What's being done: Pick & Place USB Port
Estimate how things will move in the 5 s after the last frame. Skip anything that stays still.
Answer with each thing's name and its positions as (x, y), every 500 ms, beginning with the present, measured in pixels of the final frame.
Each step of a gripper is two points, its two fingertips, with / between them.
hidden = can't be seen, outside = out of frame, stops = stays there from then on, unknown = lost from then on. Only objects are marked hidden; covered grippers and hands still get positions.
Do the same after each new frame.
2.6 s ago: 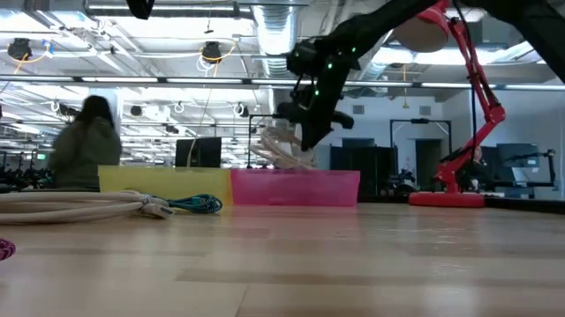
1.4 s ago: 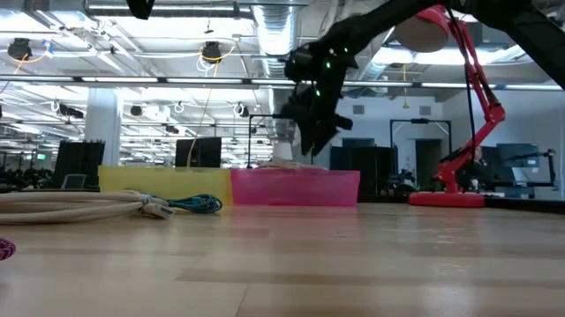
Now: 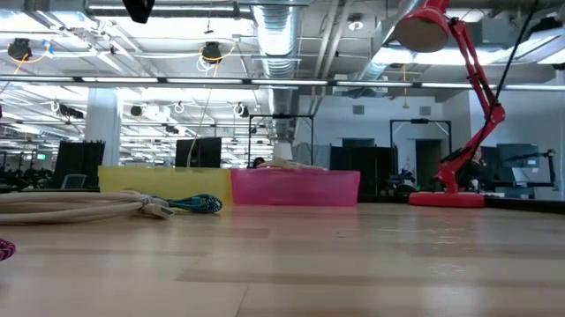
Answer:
bundled teal cable: (182, 203) (182, 203) (182, 203) (182, 203) (182, 203) (182, 203) (182, 203) (181, 203) (180, 202) (196, 179) (215, 151)
robot's left gripper: outside outside (180, 24)/(180, 24) (171, 72)/(169, 71) (181, 110)/(173, 112) (167, 156)/(154, 161) (152, 181)/(142, 184) (151, 194)/(142, 197) (142, 205)/(134, 207) (138, 207)/(138, 208) (178, 162)/(178, 161)
robot's right gripper: outside outside outside outside outside outside stops

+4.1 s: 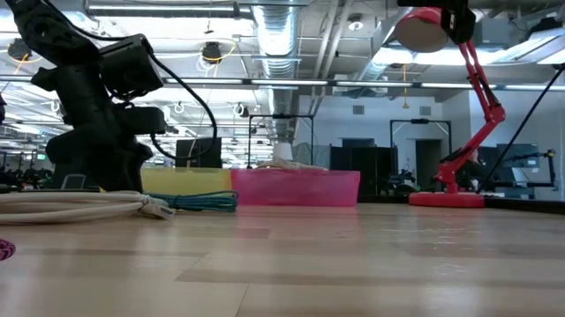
bundled teal cable: (180, 202) (200, 174) (220, 137) (224, 89) (203, 119) (184, 156) (171, 180) (161, 195) stops
robot's left gripper: (140, 207)/(133, 209) (139, 206)/(139, 206) (186, 149)/(186, 149) (201, 99)/(201, 99) (184, 120)/(185, 120) (159, 163)/(160, 163) (153, 166)/(156, 168) (161, 142)/(166, 144) (178, 79)/(179, 77) (187, 28)/(187, 28) (160, 66)/(159, 65)
robot's right gripper: outside outside (398, 1)/(398, 1) (397, 5)/(397, 5) (395, 12)/(395, 12) stops

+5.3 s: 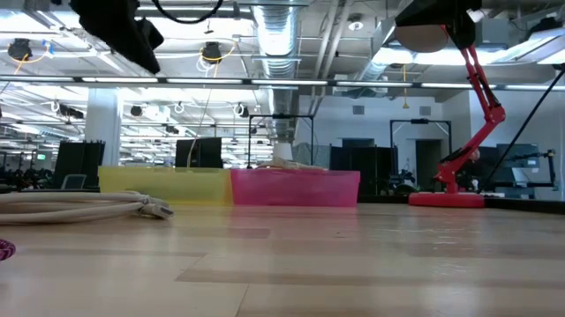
coiled white cable: (75, 207) (75, 207) (76, 199) (77, 191) (82, 187) (157, 83) (194, 63) (202, 54) (210, 45) (218, 37) (216, 35)
robot's left gripper: (157, 72)/(153, 69) (140, 136)/(125, 136) (109, 175)/(89, 177) (103, 211)/(91, 215) (102, 207)/(101, 207) (163, 115)/(163, 115) (188, 85)/(188, 85) (211, 62)/(211, 62) stops
robot's right gripper: (396, 20)/(396, 20) (397, 21)/(397, 21) (397, 21)/(397, 21) (397, 21)/(397, 21) (397, 21)/(397, 21) (397, 21)/(397, 21) (380, 1)/(380, 1) outside/(346, 16) outside/(297, 24) outside/(249, 11) outside/(229, 7)

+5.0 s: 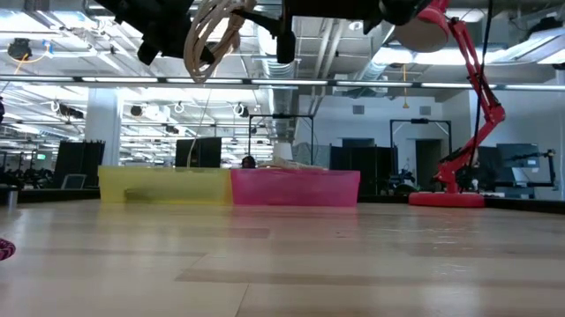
coiled white cable: (216, 35) (215, 33) (244, 51) (274, 68) (313, 134) (323, 170) (317, 173) (313, 176) stops
robot's left gripper: (211, 61)/(212, 61) (211, 62)/(212, 61) (208, 64)/(214, 59) (205, 68)/(212, 63) (200, 75)/(204, 72) (195, 61)/(199, 58) (196, 62)/(199, 58) (200, 59)/(202, 54) (188, 5)/outside outside (76, 37)/(70, 33)
robot's right gripper: outside/(229, 7) outside (232, 4)/(232, 4) (273, 28)/(273, 29) (303, 103)/(303, 103) (314, 154)/(314, 154) (301, 151)/(306, 154) (306, 41)/(308, 59) outside outside outside

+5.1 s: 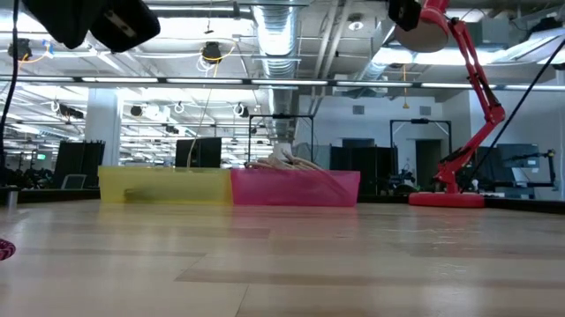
bundled magenta cable: (4, 249) (4, 249) (4, 249) (4, 249) (4, 249) (4, 250) (12, 244) (31, 227) (74, 162) (139, 98) (179, 88)
robot's left gripper: (75, 45)/(69, 42) (74, 6)/outside outside outside outside outside outside outside (18, 174)/(14, 172) (163, 95)/(163, 94) (180, 90)/(180, 90)
robot's right gripper: outside (380, 9)/(378, 22) (381, 10)/(379, 23) (379, 7)/(377, 20) (378, 10)/(376, 22) stops

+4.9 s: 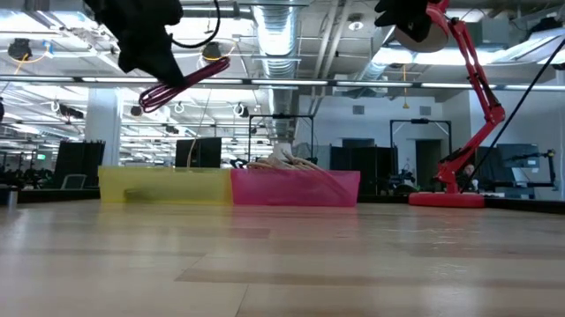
bundled magenta cable: (183, 85) (163, 100) (169, 119) (165, 150) (160, 174) (155, 186) (152, 193) stops
robot's left gripper: (184, 87)/(184, 86) (162, 100)/(163, 101) (166, 120)/(167, 121) (164, 158)/(164, 158) (158, 170)/(158, 170) (156, 169)/(161, 171) (180, 137)/(182, 137) (185, 55)/(185, 55) (186, 7)/(186, 7) outside outside
robot's right gripper: (375, 11)/(374, 23) (374, 13)/(374, 25) (373, 17)/(373, 28) (373, 17)/(373, 28) (373, 17)/(373, 28) (373, 17)/(373, 28) (370, 5)/(370, 16) outside outside outside outside

